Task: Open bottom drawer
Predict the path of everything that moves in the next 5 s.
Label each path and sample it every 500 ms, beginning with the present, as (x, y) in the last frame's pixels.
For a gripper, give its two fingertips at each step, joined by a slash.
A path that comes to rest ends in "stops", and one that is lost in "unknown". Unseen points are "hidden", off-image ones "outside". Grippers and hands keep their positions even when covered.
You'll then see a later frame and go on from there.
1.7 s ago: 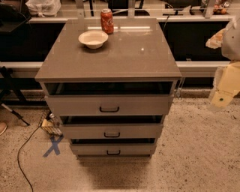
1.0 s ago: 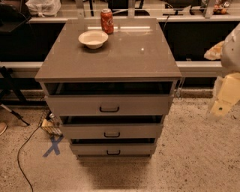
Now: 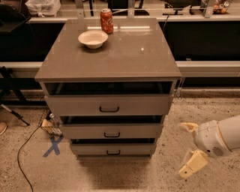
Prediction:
robot gripper: (179, 126)/(180, 177) (177, 129)/(174, 178) (175, 132)/(168, 179) (163, 136)/(159, 178) (158, 140)/(155, 180) (155, 145)/(153, 184) (147, 150)/(147, 187) (141, 150)/(141, 186) (140, 149)/(140, 185) (137, 146)/(138, 181) (135, 143)/(135, 177)

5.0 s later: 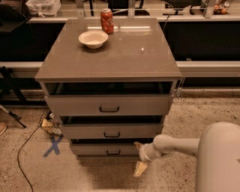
grey drawer with black handle: (113, 148) (113, 148) (113, 148) (113, 148) (113, 148) (113, 148) (113, 149) (112, 151) (112, 153) stops
robot gripper: (135, 143)/(135, 177) (130, 140)/(130, 172) (129, 140)/(129, 171) (130, 140)/(130, 170) (130, 139)/(129, 167) (130, 139)/(128, 164) (131, 142)/(129, 160) (133, 147)/(131, 158) (132, 152)/(132, 159) (133, 152)/(132, 160) (133, 153)/(133, 161)

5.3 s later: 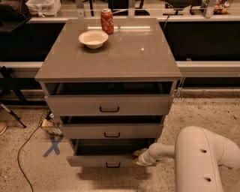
grey drawer with black handle: (112, 154) (112, 154) (112, 154) (112, 154) (112, 153) (112, 153) (112, 153) (112, 154) (112, 156) (112, 159) (112, 161)
robot gripper: (133, 154)/(133, 161) (133, 154)/(133, 162) (133, 155)/(133, 162) (137, 149)/(134, 172) (138, 147)/(135, 177) (138, 147)/(135, 178) (136, 150)/(134, 176) (136, 153)/(134, 169) (136, 157)/(134, 169) (136, 162)/(135, 173) (136, 167)/(135, 178)

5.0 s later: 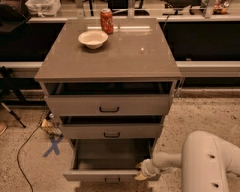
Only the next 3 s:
robot gripper: (136, 167)/(135, 178) (136, 170)/(135, 181) (136, 172)/(135, 183) (136, 172)/(135, 183) (136, 172)/(135, 183) (145, 163)/(143, 190) (161, 155)/(155, 190)

